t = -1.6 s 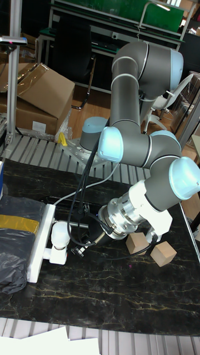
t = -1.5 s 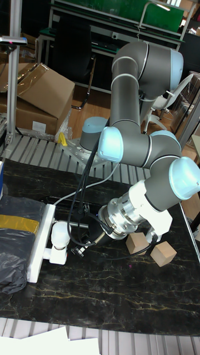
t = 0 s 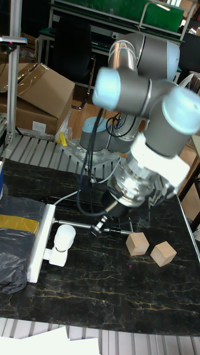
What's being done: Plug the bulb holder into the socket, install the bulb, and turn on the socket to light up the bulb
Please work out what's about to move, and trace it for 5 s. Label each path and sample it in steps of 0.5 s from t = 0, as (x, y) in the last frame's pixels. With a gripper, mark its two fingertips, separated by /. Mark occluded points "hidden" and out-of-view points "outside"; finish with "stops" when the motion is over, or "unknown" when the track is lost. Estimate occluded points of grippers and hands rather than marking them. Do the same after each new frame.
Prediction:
black two-finger gripper: (93, 234)/(94, 222) (83, 235)/(85, 222) (73, 237)/(77, 221) (67, 238)/(72, 222) (67, 243)/(70, 225) (67, 245)/(69, 228) (67, 244)/(69, 231) (66, 244)/(69, 231) (64, 243)/(69, 231) (62, 243)/(69, 231) (59, 241)/(69, 230)

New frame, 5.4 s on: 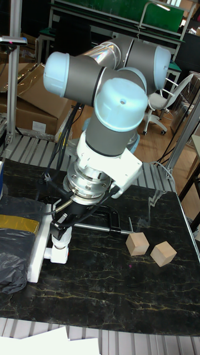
white light bulb: (62, 236) (63, 237) (65, 238) (66, 239) (67, 240) (67, 241) (68, 241) stops
white plug-in bulb holder: (58, 255) (59, 256) (60, 257) (60, 257) (60, 258) stops
black two-finger gripper: (57, 239)/(69, 229) (57, 239)/(72, 230) (58, 240)/(75, 230) (59, 240)/(76, 232) (59, 240)/(77, 234) (59, 241)/(78, 236) (60, 241)/(79, 237) (60, 242)/(81, 237) (60, 242)/(84, 235) (64, 239)/(87, 229) (67, 240)/(85, 226)

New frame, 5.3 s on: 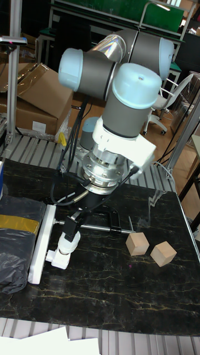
black two-finger gripper: (68, 241)/(81, 226) (65, 243)/(78, 227) (66, 244)/(77, 229) (67, 245)/(76, 231) (68, 247)/(76, 235) (66, 247)/(75, 235) (65, 246)/(76, 235) (64, 245)/(77, 234) (63, 245)/(78, 234) (62, 243)/(78, 234) (61, 242)/(79, 235)

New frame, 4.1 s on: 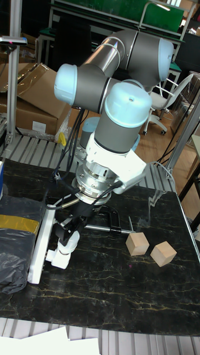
black two-finger gripper: (63, 245)/(78, 234) (62, 243)/(78, 234) (61, 242)/(79, 235) (60, 241)/(79, 235) (60, 241)/(79, 236) (60, 240)/(80, 236) (61, 241)/(82, 234) (63, 242)/(84, 232) (64, 243)/(82, 230) (65, 244)/(78, 229) (66, 245)/(76, 230)

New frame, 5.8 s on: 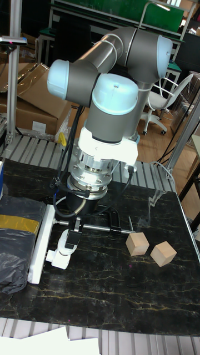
white plug-in bulb holder: (59, 260) (59, 259) (58, 259) (58, 259) (58, 259) (58, 259) (58, 259) (59, 259) (59, 259) (60, 260) (65, 260)
black two-finger gripper: (69, 248)/(73, 234) (67, 248)/(73, 234) (64, 247)/(72, 234) (63, 246)/(73, 234) (62, 245)/(74, 233) (60, 243)/(74, 233) (59, 241)/(75, 233) (59, 240)/(77, 233) (59, 239)/(78, 234) (60, 239)/(79, 234) (63, 239)/(82, 234)

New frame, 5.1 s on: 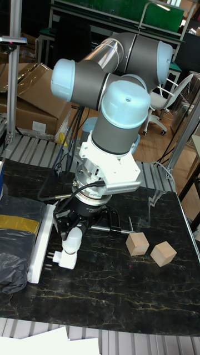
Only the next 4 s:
black two-finger gripper: (64, 240)/(83, 234) (62, 241)/(81, 235) (63, 239)/(81, 234) (64, 237)/(82, 233) (64, 237)/(82, 231) (63, 236)/(81, 230) stops

